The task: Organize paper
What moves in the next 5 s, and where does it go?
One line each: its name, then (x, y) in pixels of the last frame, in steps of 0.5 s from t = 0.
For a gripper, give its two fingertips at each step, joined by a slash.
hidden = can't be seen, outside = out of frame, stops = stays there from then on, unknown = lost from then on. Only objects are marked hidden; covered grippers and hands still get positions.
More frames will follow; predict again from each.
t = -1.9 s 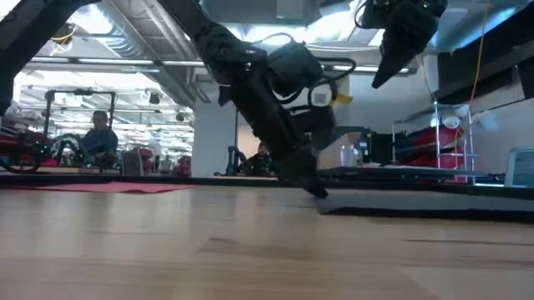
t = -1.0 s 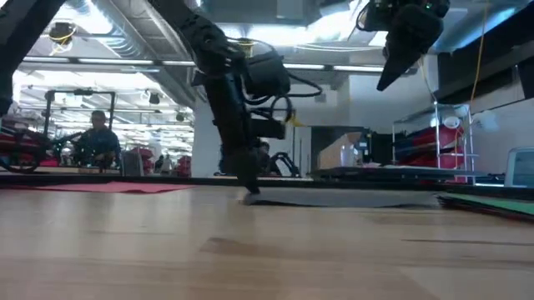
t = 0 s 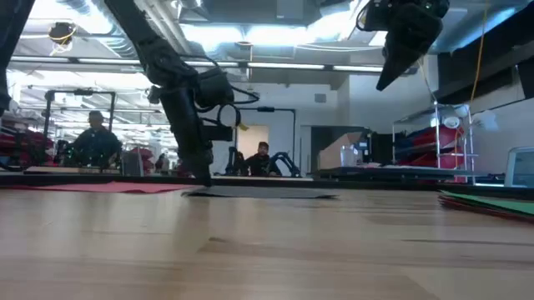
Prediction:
left gripper: (209, 187)/(206, 186) (226, 182)/(222, 180) (237, 186)/(232, 185) (244, 180)/(237, 180) (257, 168)/(232, 173) (269, 156)/(226, 166) (273, 158)/(222, 167) (275, 164)/(217, 169) (278, 170)/(214, 171) (280, 172)/(214, 171) (282, 173)/(214, 171)
right gripper: (377, 89)/(380, 90) (374, 87)/(378, 88) (374, 87)/(377, 88) (377, 92)/(383, 95) (388, 117)/(411, 127) (400, 142)/(438, 159) (409, 155)/(447, 174) (418, 165)/(451, 186) (423, 171)/(455, 194) (409, 163)/(456, 182) (400, 159)/(456, 178)

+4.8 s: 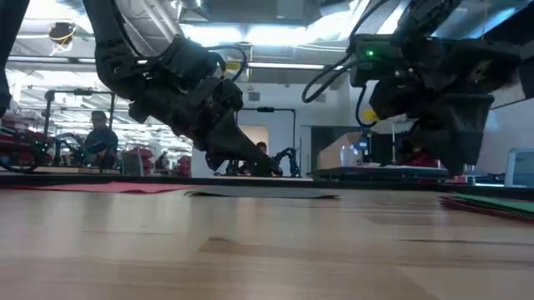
green paper sheet: (509, 204) (509, 204) (509, 204) (509, 204) (510, 204) (512, 203) (503, 205) (479, 210) (421, 194) (409, 195) (409, 198)
left gripper: (282, 173)/(214, 171) (282, 172)/(214, 171) (281, 171)/(214, 171) (281, 171)/(214, 171) (280, 171)/(214, 171) (274, 170)/(214, 171) (267, 168)/(213, 171) (266, 167)/(213, 171) stops
right gripper: (400, 158)/(456, 176) (400, 160)/(455, 181) (399, 161)/(453, 185) (397, 162)/(451, 189) (398, 164)/(454, 191) (401, 168)/(464, 192) (398, 171)/(447, 187) (390, 179)/(395, 181) (343, 157)/(346, 158) (371, 167)/(375, 168) (409, 182)/(414, 184)

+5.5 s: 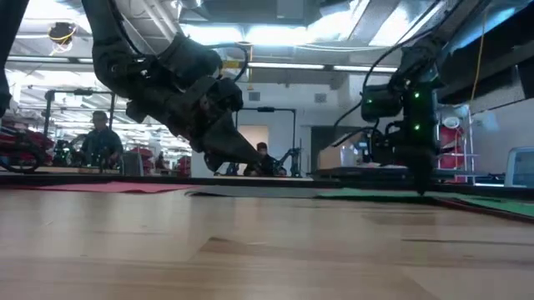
green paper sheet: (384, 194) (380, 194) (382, 194) (384, 194) (385, 194) (387, 194) (412, 195) (412, 195) (412, 195) (406, 195) (399, 195)
left gripper: (264, 164)/(213, 172) (260, 167)/(212, 173) (260, 168)/(211, 174) (259, 168)/(210, 174) (259, 169)/(209, 175) (256, 173)/(206, 177) (251, 177)/(205, 178) stops
right gripper: (420, 193)/(423, 195) (403, 167)/(407, 167) (384, 168)/(388, 169) (365, 169)/(369, 170) (345, 170)/(350, 171) (330, 193)/(333, 195) (363, 196)/(366, 197) (369, 192)/(373, 193) (376, 187)/(379, 189) (368, 191)/(371, 193) (362, 192)/(365, 193)

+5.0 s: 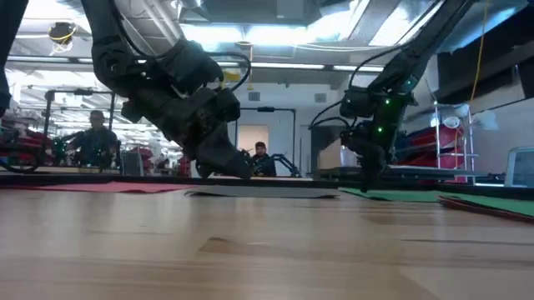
green paper sheet: (511, 205) (511, 205) (511, 205) (511, 205) (511, 205) (511, 205) (511, 205) (511, 205) (511, 205) (503, 206) (496, 208)
stack of pink and red paper: (507, 208) (507, 208) (507, 208) (507, 208) (507, 208) (507, 208) (507, 208) (507, 208) (507, 208) (501, 210) (495, 211)
left gripper: (251, 177)/(205, 178) (249, 178)/(204, 178) (248, 182)/(201, 179) (248, 182)/(201, 179) (247, 182)/(201, 179) (245, 184)/(201, 180) (243, 186)/(200, 181) (243, 187)/(199, 181) (244, 187)/(199, 182) (241, 189)/(201, 182) (239, 190)/(203, 182)
right gripper: (362, 192)/(365, 193) (367, 179)/(370, 180) (404, 187)/(408, 188) (404, 191)/(408, 193) (402, 193)/(406, 195) (399, 189)/(402, 189) (412, 178)/(418, 181) (445, 170)/(455, 176) (477, 163)/(492, 171) (454, 175)/(465, 180) (431, 187)/(437, 190)

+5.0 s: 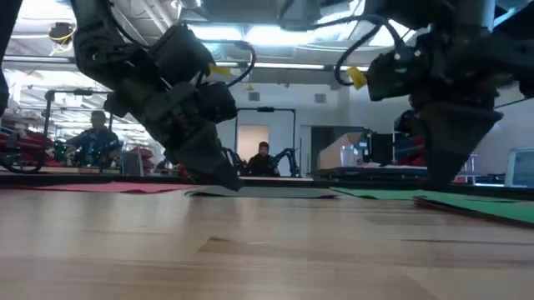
green paper sheet: (496, 208) (497, 209) (498, 210) (499, 210) (500, 209) (501, 208) (501, 209) (498, 208) (488, 200) (474, 192) (441, 188)
left gripper: (239, 190)/(203, 182) (237, 191)/(210, 184) (236, 191)/(217, 185) (235, 192)/(221, 186) (235, 192)/(223, 187) (234, 193)/(225, 188) stops
right gripper: (431, 187)/(437, 190) (436, 194)/(442, 197) (440, 201)/(447, 204) (439, 198)/(446, 201) (434, 189)/(441, 191) (432, 183)/(438, 186) (442, 195)/(448, 197) (446, 201)/(452, 204) (425, 186)/(431, 188) (400, 172)/(405, 174) (370, 169)/(374, 171)

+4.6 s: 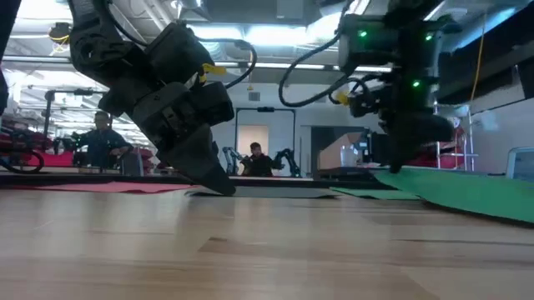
green paper sheet: (469, 192) (434, 187) (394, 178) (392, 179) (389, 180) (387, 181) (388, 182) (391, 182) (396, 188) (400, 193) (400, 193)
right gripper: (391, 172)/(395, 173) (365, 168)/(369, 170) (340, 145)/(343, 146) (340, 149)/(343, 150) (340, 154)/(344, 155) (340, 158)/(344, 159) (343, 160)/(346, 161) (345, 161)/(348, 162) (355, 164)/(367, 164) (366, 164)/(387, 166) (366, 149)/(401, 164)

